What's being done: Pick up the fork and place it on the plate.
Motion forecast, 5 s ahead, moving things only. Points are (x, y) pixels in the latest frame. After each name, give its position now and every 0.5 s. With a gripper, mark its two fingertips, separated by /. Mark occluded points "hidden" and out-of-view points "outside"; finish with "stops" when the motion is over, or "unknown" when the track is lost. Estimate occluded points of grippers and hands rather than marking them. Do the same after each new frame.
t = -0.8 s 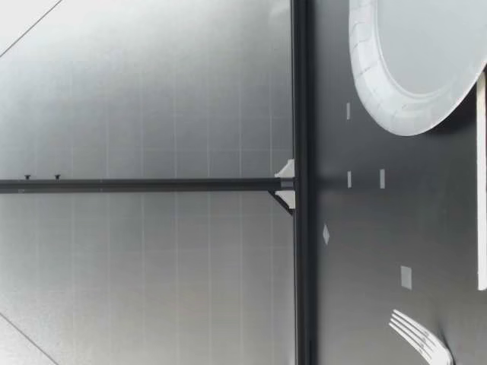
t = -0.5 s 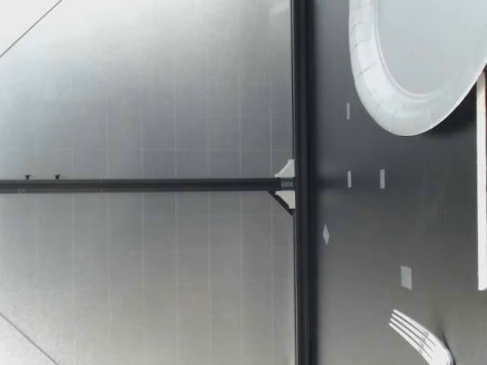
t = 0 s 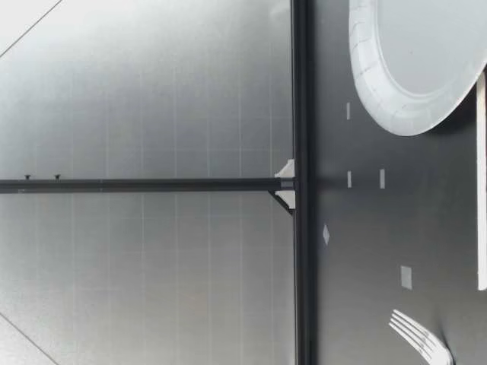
silver metal fork: (428, 344) (428, 344) (428, 344) (428, 344) (429, 343) (437, 339) (406, 320) (219, 238) (123, 181) (86, 139) (49, 98)
left gripper: outside outside outside outside outside outside outside (135, 202)/(148, 204) (108, 175)/(118, 177) (63, 131)/(69, 133) (18, 88)/(20, 89)

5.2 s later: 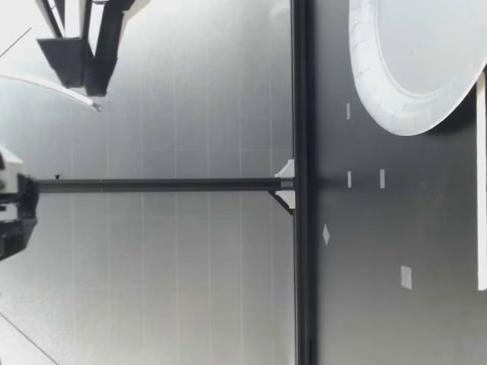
silver metal fork: (34, 81) (34, 76) (34, 71) (34, 58) (44, 40) hidden hidden hidden hidden hidden hidden
left gripper: (0, 70)/(0, 71) (0, 65)/(0, 67) (0, 61)/(0, 62) (0, 59)/(0, 64) (0, 59)/(22, 68) (84, 145)/(107, 151) (112, 204)/(140, 205) (103, 246)/(136, 239) (95, 288)/(133, 274) (89, 318)/(129, 298) (85, 339)/(125, 314)
right gripper: (73, 85)/(96, 94) (78, 88)/(96, 95) (84, 91)/(97, 95) (80, 71)/(94, 77) (91, 54)/(103, 60) outside outside outside outside outside outside

